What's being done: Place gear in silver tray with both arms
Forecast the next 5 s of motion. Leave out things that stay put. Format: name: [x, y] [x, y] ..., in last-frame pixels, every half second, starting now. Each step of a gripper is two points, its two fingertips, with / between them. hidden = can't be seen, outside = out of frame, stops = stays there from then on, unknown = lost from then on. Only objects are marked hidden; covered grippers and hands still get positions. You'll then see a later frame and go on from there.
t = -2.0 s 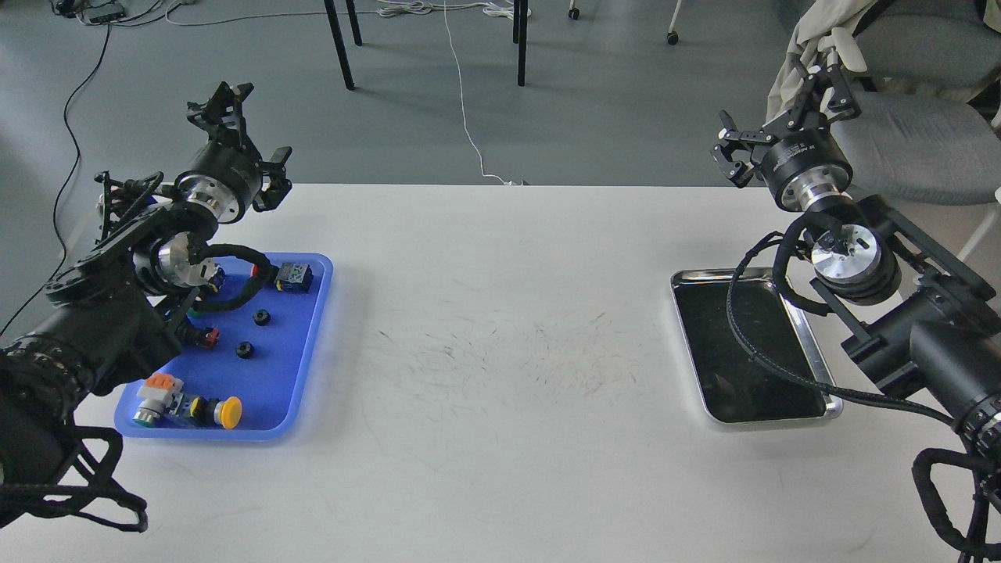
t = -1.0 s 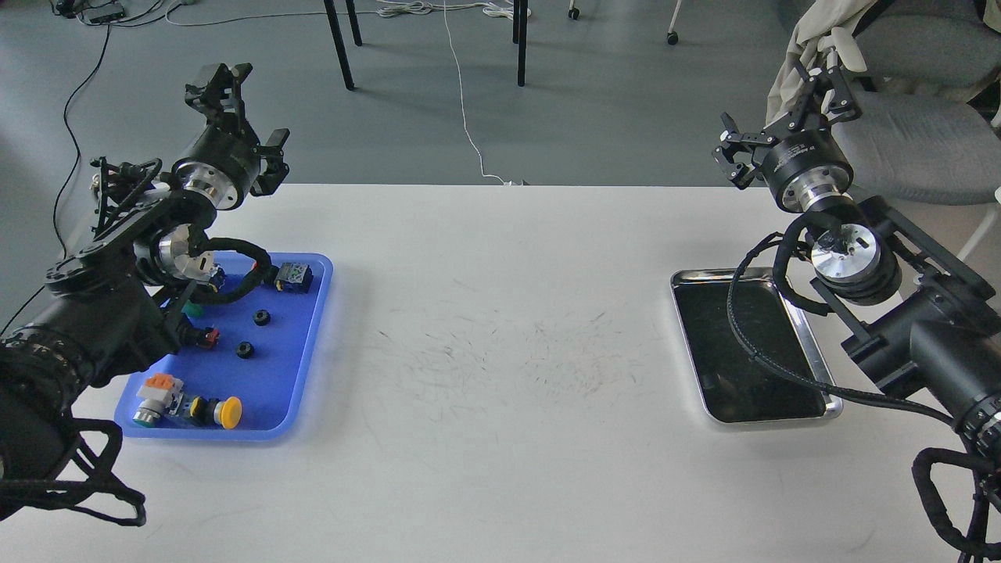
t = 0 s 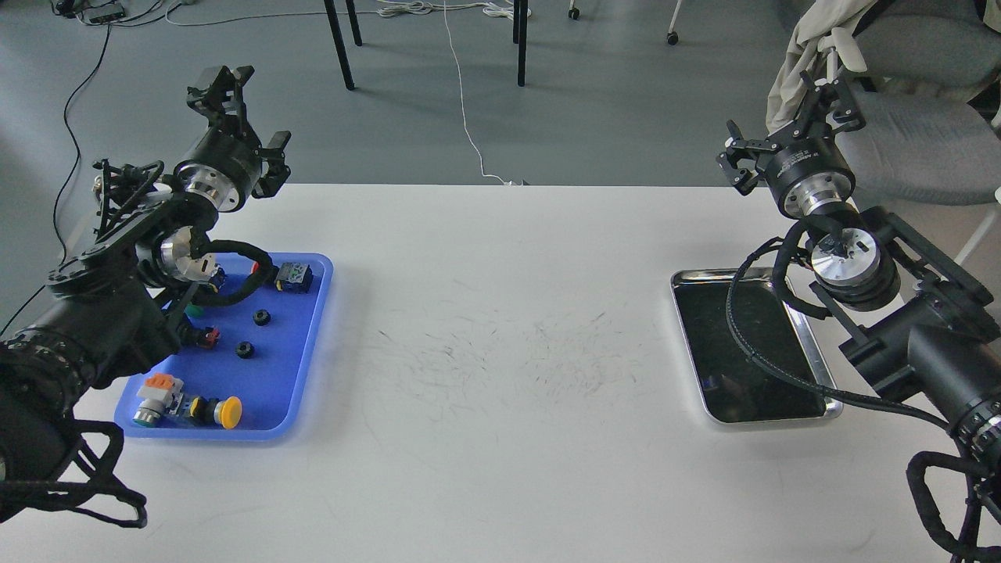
robot's left gripper: [244, 74]/[281, 132] [248, 77]/[285, 135] [248, 78]/[285, 136] [242, 77]/[279, 135] [272, 65]/[296, 128] [263, 60]/[272, 127] [304, 115]/[279, 147] [317, 229]/[277, 229] [288, 287]/[243, 266] [288, 310]/[249, 285] [278, 317]/[247, 296]

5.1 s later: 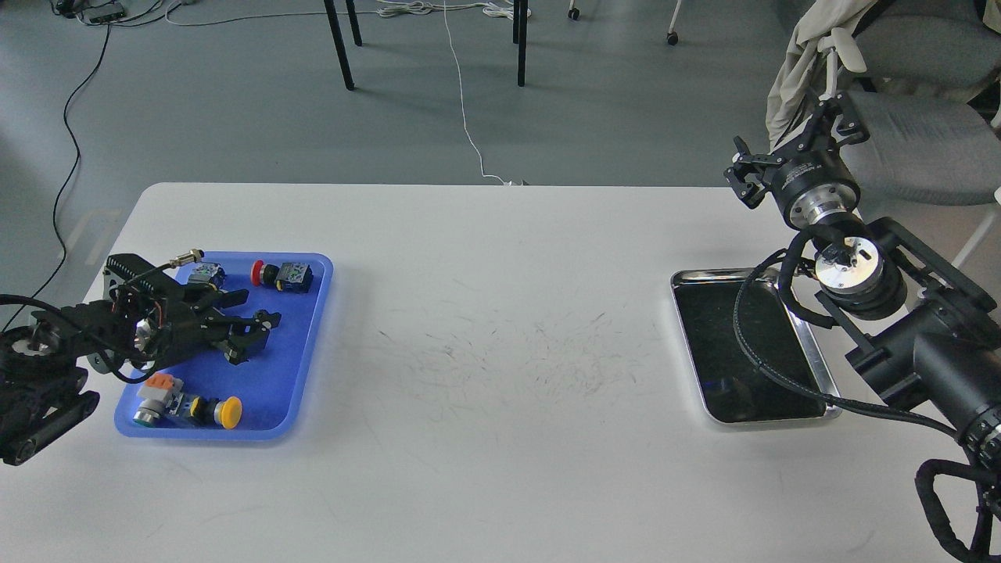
small black gear: [263, 317] [263, 317] [265, 317] [267, 317] [265, 311] [262, 270] [385, 229] [543, 257] [568, 261] [581, 298] [606, 344]
robot's left gripper: [277, 318]/[247, 298] [280, 324]/[254, 307] [266, 332]/[248, 319] [272, 330]/[264, 324] [267, 316]/[261, 313] [250, 270]/[244, 267] [376, 219]/[371, 216] [561, 267]/[557, 263] [560, 254]/[555, 251] [583, 293]/[579, 289] [605, 339]/[601, 333]
robot's right gripper: [807, 90]/[741, 135] [807, 94]/[742, 139] [806, 97]/[741, 142] [802, 100]/[739, 145] [801, 104]/[738, 148] [795, 111]/[733, 156] [799, 98]/[736, 144] [823, 58]/[756, 107] [845, 33]/[775, 85] [852, 37]/[782, 89] [848, 41]/[781, 93]

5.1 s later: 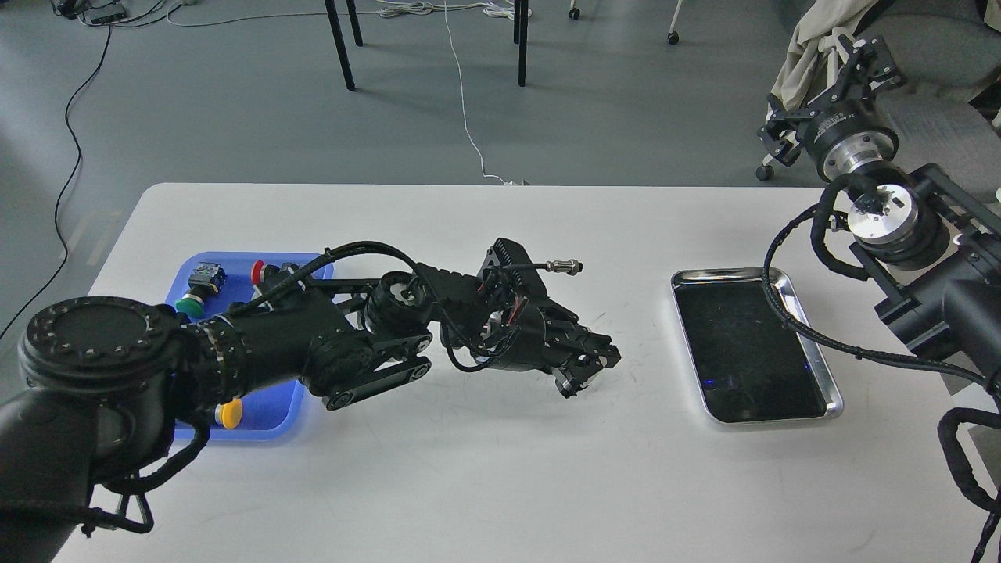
small black gear: [612, 355] [622, 375] [620, 374] [606, 363] [606, 368] [610, 388] [609, 415] [602, 424] stops
robot's left gripper: [613, 354]/[609, 348] [627, 387]/[623, 379] [636, 363]/[631, 356] [603, 364]/[599, 355] [610, 374]/[605, 365] [614, 380]/[603, 362] [618, 375]/[603, 354] [615, 239]/[577, 220] [546, 154]/[502, 161] [411, 115]/[380, 148] [316, 101]/[309, 151]
robot's right gripper: [842, 38]/[775, 91] [837, 36]/[772, 90] [838, 38]/[773, 92] [832, 41]/[769, 96] [833, 43]/[771, 98] [838, 41]/[775, 96] [836, 41]/[774, 97] [829, 43]/[778, 106] [762, 42]/[747, 112] [713, 47]/[726, 106] [629, 138]/[673, 155]

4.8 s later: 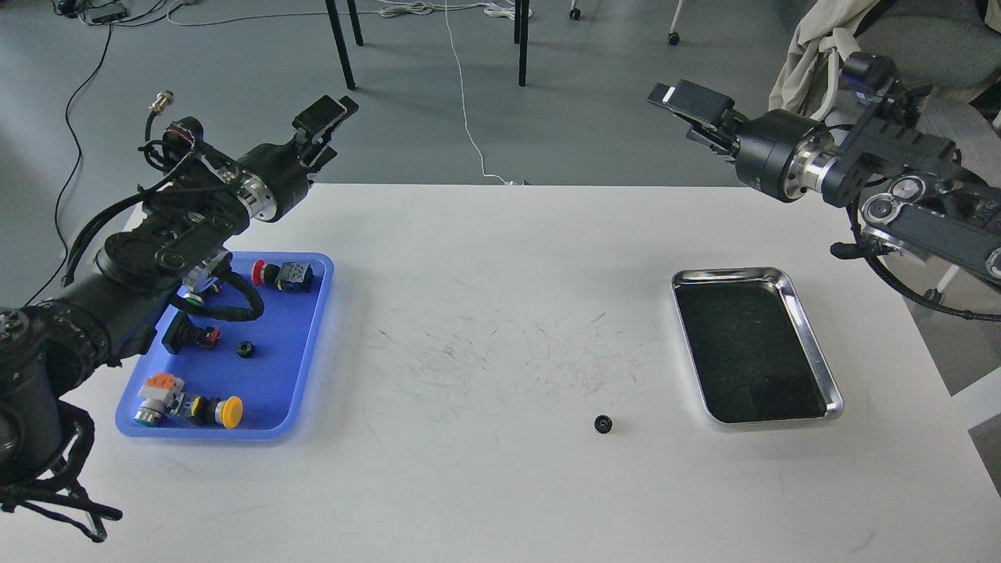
robot's left gripper: [342, 103]/[327, 149] [276, 76]/[288, 133] [257, 86]/[278, 146] [236, 102]/[267, 160] [227, 119]/[257, 177] [224, 137]/[254, 193] [220, 143]/[249, 199] [209, 140]/[240, 196] [199, 138]/[232, 194] stops
robot's right gripper: [650, 99]/[687, 130] [603, 212]/[647, 195] [603, 294]/[631, 242] [625, 328]/[636, 263] [624, 397]/[625, 329] [619, 437]/[618, 370] [625, 447]/[625, 382] [609, 455]/[606, 392] [602, 456]/[597, 398] [606, 445]/[601, 403] [613, 442]/[608, 407]

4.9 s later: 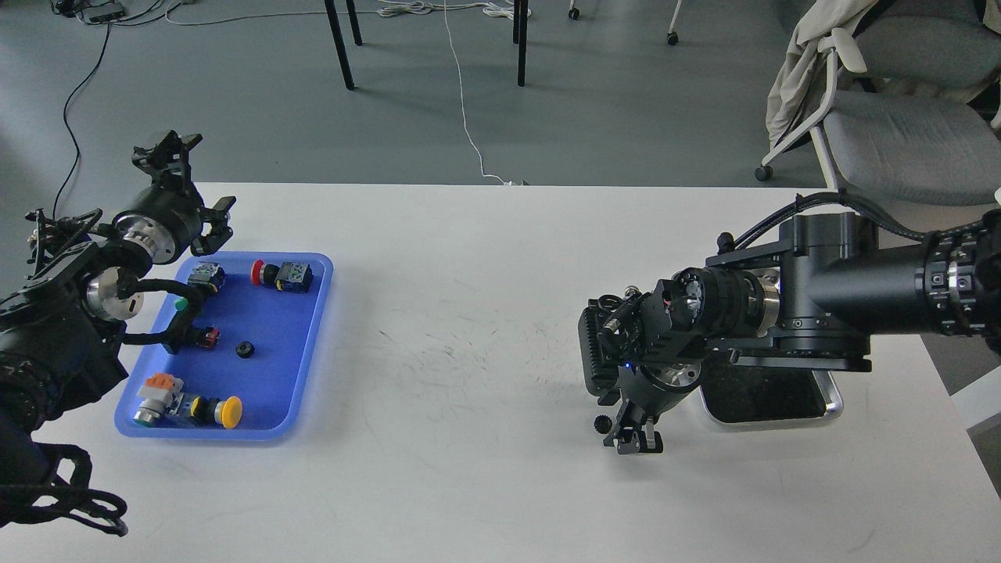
small black gear: [602, 424] [602, 421] [602, 417] [622, 350] [725, 268] [748, 276] [740, 296] [734, 306] [726, 305] stops
robot's left gripper: [192, 142]/[226, 197] [193, 149]/[227, 204] [192, 153]/[226, 208] [198, 158]/[230, 213] [195, 157]/[227, 212] [176, 153]/[210, 209] [158, 158]/[193, 214] [158, 159]/[194, 215] [159, 160]/[194, 216] [151, 164]/[185, 220] [150, 138]/[184, 196]
robot's right gripper: [614, 444]/[609, 409] [607, 434]/[604, 410] [605, 423]/[604, 420] [624, 352]/[624, 351] [732, 268]/[732, 267] [769, 279]/[770, 278] [736, 302]/[737, 301] [730, 321]/[739, 295] [703, 307]/[728, 261] [633, 195]/[677, 179] [696, 57]/[725, 89]

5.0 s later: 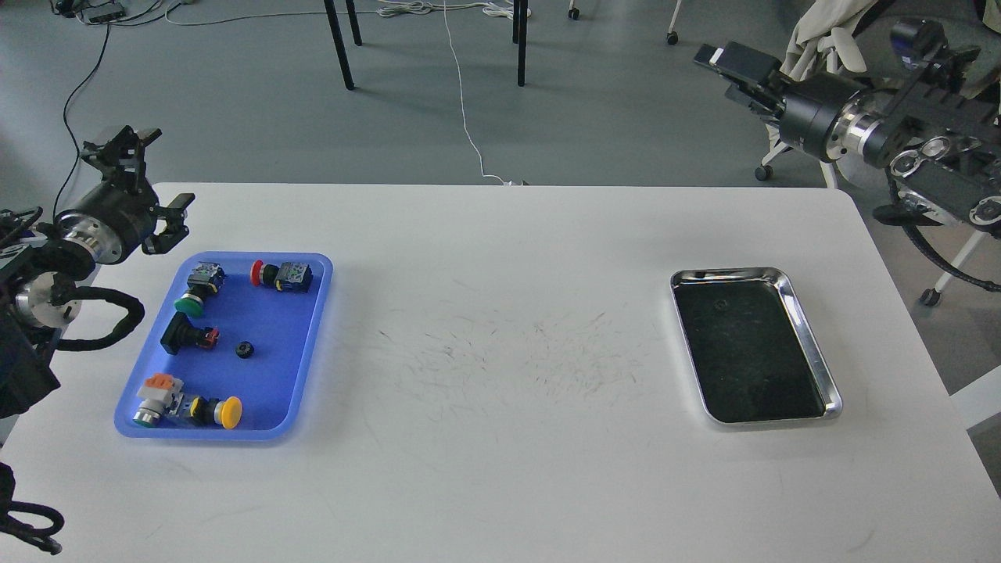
robot's left gripper: [151, 130]/[186, 189] [212, 101]/[246, 163] [256, 125]/[273, 189] [302, 166]/[294, 214] [298, 232]/[281, 269] [323, 332]/[287, 336] [282, 334]/[239, 320] [263, 325]/[225, 308] [264, 349]/[231, 332] [253, 353]/[224, 338] [254, 351]/[233, 341]
robot's right gripper: [705, 47]/[730, 84] [755, 26]/[758, 78] [796, 20]/[777, 81] [802, 36]/[773, 97] [804, 41]/[758, 102] [794, 57]/[746, 115] [790, 56]/[743, 115] stops

